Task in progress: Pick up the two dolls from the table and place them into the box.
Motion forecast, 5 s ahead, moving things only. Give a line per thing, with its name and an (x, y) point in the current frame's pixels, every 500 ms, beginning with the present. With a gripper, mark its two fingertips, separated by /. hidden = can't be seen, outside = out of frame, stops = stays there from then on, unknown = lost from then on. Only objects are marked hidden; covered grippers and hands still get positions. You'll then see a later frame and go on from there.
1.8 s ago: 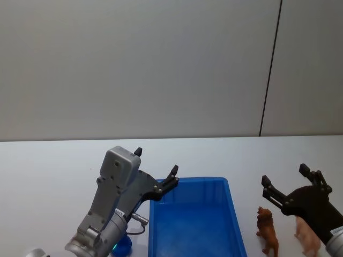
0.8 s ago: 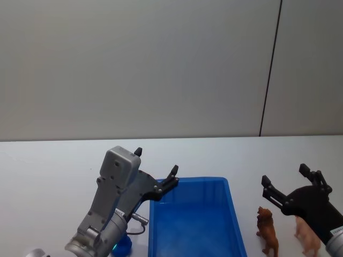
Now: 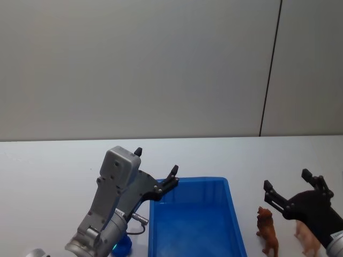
pink toy pig: (307, 235) (307, 235) (307, 235) (307, 235) (307, 235) (305, 220) (298, 202) (267, 189) (222, 225) (182, 250) (175, 254)
robot's right gripper: (267, 185)/(303, 174) (280, 198)/(317, 189) (294, 217)/(330, 208) (291, 235)/(325, 225) (295, 246)/(315, 239) (305, 237)/(318, 232) (293, 214)/(306, 209) (262, 203)/(274, 196) (221, 204)/(236, 192) (193, 218)/(218, 195) (201, 219)/(230, 198)

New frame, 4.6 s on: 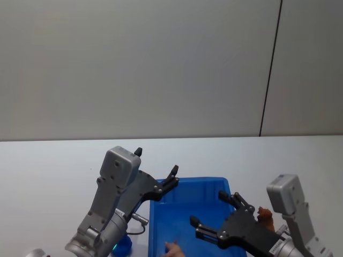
brown toy lion: (267, 231) (267, 231) (267, 231) (267, 231) (267, 231) (267, 229) (265, 220) (257, 204) (239, 196) (221, 214) (203, 233)
robot's right gripper: (192, 220)/(219, 196) (206, 218)/(236, 197) (238, 219)/(271, 201) (262, 231)/(297, 216) (261, 239)/(295, 225) (256, 242)/(280, 233) (261, 239)/(271, 235) (255, 213)/(266, 209) (228, 195)/(238, 190) (197, 199)/(217, 187) (205, 199)/(236, 184)

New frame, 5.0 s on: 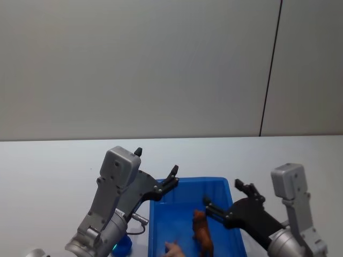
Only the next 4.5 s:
blue toy bowling pin: (121, 244) (121, 244) (121, 244) (121, 244) (121, 244) (121, 244) (121, 244) (119, 243) (122, 229) (139, 201)
robot's left gripper: (139, 149)/(174, 166) (139, 149)/(174, 166) (136, 152)/(171, 168) (117, 169)/(153, 183) (104, 192)/(138, 203) (103, 211)/(136, 222) (108, 224)/(133, 232) (114, 230)/(124, 233) (119, 217)/(126, 220) (138, 190)/(142, 192)
robot's right gripper: (205, 199)/(236, 184) (236, 196)/(269, 184) (251, 197)/(286, 186) (256, 197)/(291, 186) stops

